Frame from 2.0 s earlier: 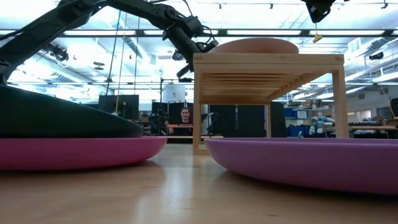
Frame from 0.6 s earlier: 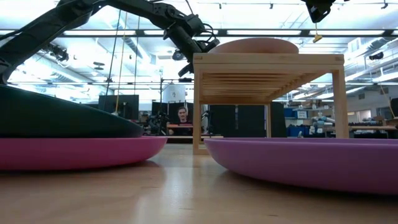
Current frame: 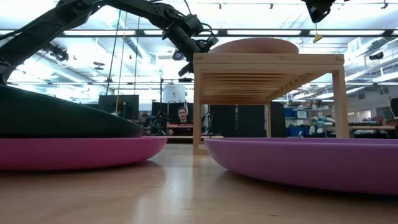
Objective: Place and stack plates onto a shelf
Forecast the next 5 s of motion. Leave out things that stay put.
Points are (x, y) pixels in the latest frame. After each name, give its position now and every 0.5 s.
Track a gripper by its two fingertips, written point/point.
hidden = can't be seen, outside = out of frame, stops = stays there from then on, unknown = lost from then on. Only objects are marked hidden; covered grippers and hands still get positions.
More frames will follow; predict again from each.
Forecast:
robot's left gripper: (210, 76)/(216, 71) (203, 60)/(207, 54) (191, 18)/(192, 9) outside outside (37, 19)/(43, 9) outside outside outside outside outside

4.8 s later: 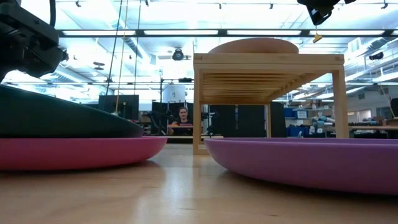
dark green plate: (50, 116) (47, 111) (65, 49) (114, 6) (165, 3) (187, 5) (194, 10) (200, 14) (199, 13) (201, 12) (202, 11)
robot's left gripper: outside outside outside (90, 25)/(90, 24) (159, 7)/(159, 7) (173, 8)/(173, 8) (169, 16)/(169, 16) (168, 17)/(168, 17) (167, 17)/(167, 17) (169, 14)/(169, 14) (170, 13)/(170, 13)
robot's right gripper: outside outside outside outside outside outside outside outside outside/(243, 5) outside/(237, 7) outside/(235, 0)

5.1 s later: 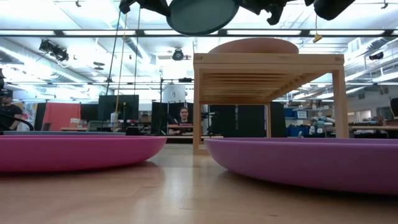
dark green plate: (203, 11) (206, 12) (209, 12) (225, 14) (245, 18) (246, 23) (240, 39) hidden hidden hidden hidden
robot's left gripper: (169, 13)/(170, 13) (171, 13)/(172, 13) (171, 14)/(176, 11) (172, 15)/(179, 9) (178, 13)/(184, 6) (178, 13)/(184, 6) (178, 13)/(184, 6) (175, 17)/(181, 11) stops
robot's right gripper: outside/(235, 0) (237, 6)/(237, 6) (238, 7)/(238, 7) (256, 9)/(256, 10) (274, 10)/(274, 10) (269, 26)/(269, 26) (257, 43)/(257, 43) (256, 64)/(256, 64) (255, 75)/(255, 75) (255, 75)/(256, 76) (253, 73)/(258, 77)

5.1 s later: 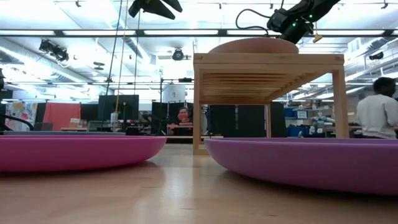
robot's left gripper: (175, 17)/(181, 10) (175, 17)/(181, 10) (175, 17)/(181, 11) (168, 27)/(173, 21) (163, 31)/(166, 25) (152, 52)/(152, 45) (153, 51)/(152, 43) stops
robot's right gripper: (253, 73)/(259, 78) (252, 73)/(261, 79) (253, 59)/(261, 65) (271, 34)/(276, 43) (306, 1)/(306, 17) (370, 11)/(354, 35) outside outside outside outside outside

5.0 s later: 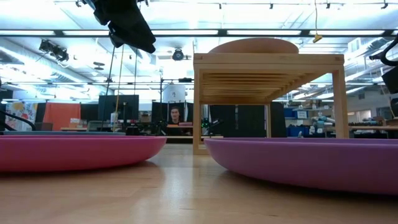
light pink plate: hidden hidden hidden hidden hidden (274, 9) (252, 22) (253, 34) (255, 44) stops
robot's right gripper: outside outside outside outside outside (280, 27)/(280, 27) (273, 43)/(273, 43) (281, 51)/(281, 51) (280, 50)/(281, 51) (279, 49)/(281, 52) (277, 46)/(283, 54)

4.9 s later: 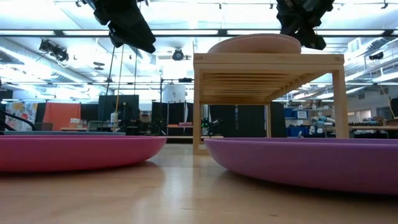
robot's left gripper: (154, 50)/(153, 42) (154, 50)/(153, 42) (154, 50)/(153, 42) (154, 50)/(154, 42) (154, 50)/(154, 42) (154, 50)/(153, 42) (153, 50)/(153, 42) (153, 87)/(152, 83) (147, 124)/(146, 123) (143, 130)/(142, 128) (130, 142)/(127, 143)
robot's right gripper: (277, 47)/(282, 54) (276, 47)/(283, 56) (286, 31)/(291, 41) (296, 14)/(297, 32) outside/(313, 7) outside outside/(360, 22) outside/(361, 34) stops

